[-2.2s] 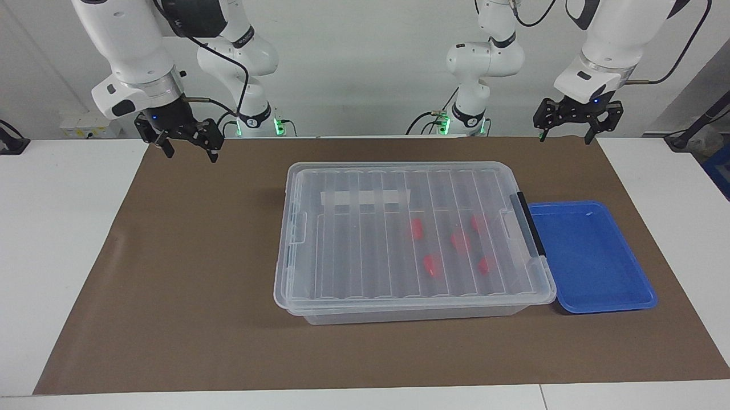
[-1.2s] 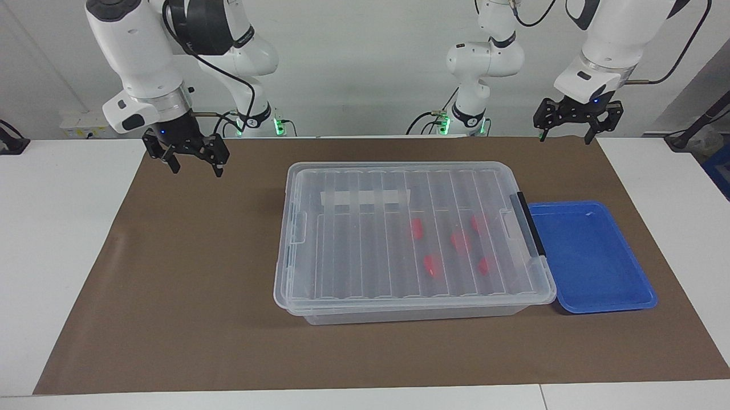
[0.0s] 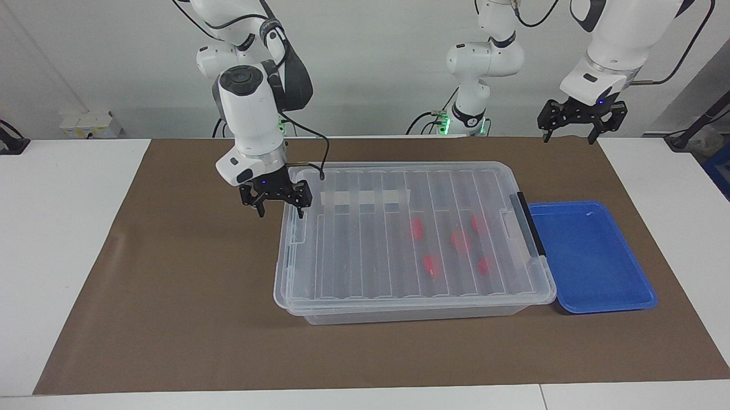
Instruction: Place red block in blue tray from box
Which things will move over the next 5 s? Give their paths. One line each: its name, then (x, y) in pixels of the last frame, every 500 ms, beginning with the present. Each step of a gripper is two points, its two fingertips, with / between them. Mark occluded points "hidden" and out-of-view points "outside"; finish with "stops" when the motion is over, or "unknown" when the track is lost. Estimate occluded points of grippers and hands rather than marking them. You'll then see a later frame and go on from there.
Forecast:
clear plastic box lid: (408, 231) (402, 231) (374, 232) (336, 232) (321, 232) (315, 232) (310, 232) stops
red block: (460, 241) (460, 241) (460, 241) (460, 241) (460, 241) (460, 241) (461, 242) (462, 243) (464, 243) (507, 222) (563, 195)
robot's left gripper: (549, 139)/(591, 140) (542, 150)/(582, 148) (532, 160)/(570, 155) (501, 189)/(533, 178) (478, 218)/(505, 206) (463, 236)/(489, 224) (449, 249)/(474, 238) (448, 250)/(472, 239) (456, 248)/(466, 245) (482, 225)/(492, 221) (551, 192)/(564, 189)
robot's right gripper: (264, 215)/(300, 216) (254, 215)/(289, 217) (219, 222)/(256, 221) (182, 228)/(221, 222) (169, 229)/(209, 221) (164, 229)/(203, 220) (160, 229)/(200, 220) (159, 229)/(199, 220) (190, 208)/(231, 207) (191, 175)/(232, 178) (188, 153)/(230, 157)

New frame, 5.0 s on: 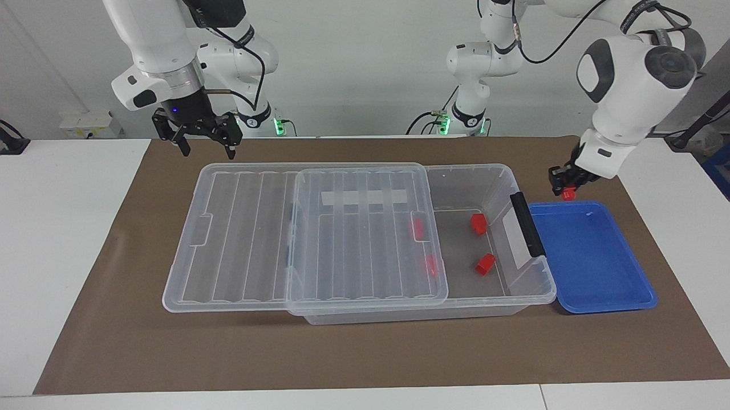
red block: (568, 192) (633, 218) (601, 243) (591, 249) (582, 252) stops
robot's left gripper: (558, 192)/(571, 190) (624, 221)/(638, 221) (593, 244)/(606, 245) (584, 251)/(596, 251) (578, 255)/(590, 255) (573, 257)/(585, 257) (572, 251)/(596, 251) (592, 199)/(628, 199) (554, 145)/(595, 147) (539, 148)/(578, 151) (538, 152)/(577, 155)

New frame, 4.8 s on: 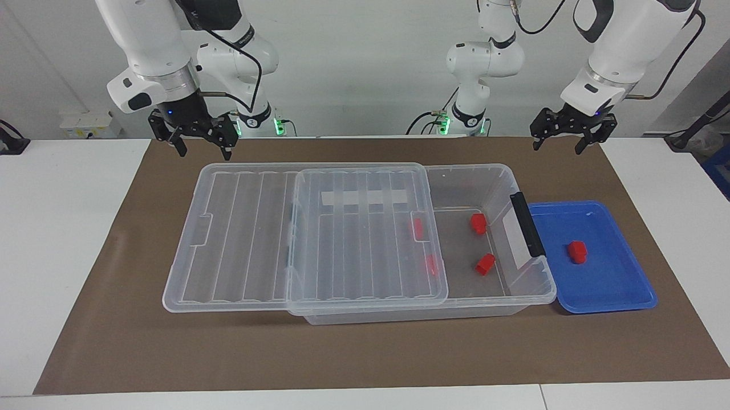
clear plastic box lid: (308, 232) (308, 232) (308, 232) (308, 232) (316, 232) (350, 231) (380, 231) (396, 231) (403, 231) stops
robot's right gripper: (185, 153)/(227, 157) (168, 162)/(205, 167) (174, 200)/(182, 202) (167, 219)/(168, 219) (185, 227)/(185, 227) (226, 225)/(227, 225) (254, 221)/(254, 221) (270, 217)/(271, 217) (277, 218)/(278, 218) (280, 217)/(281, 217) (252, 210)/(271, 208)

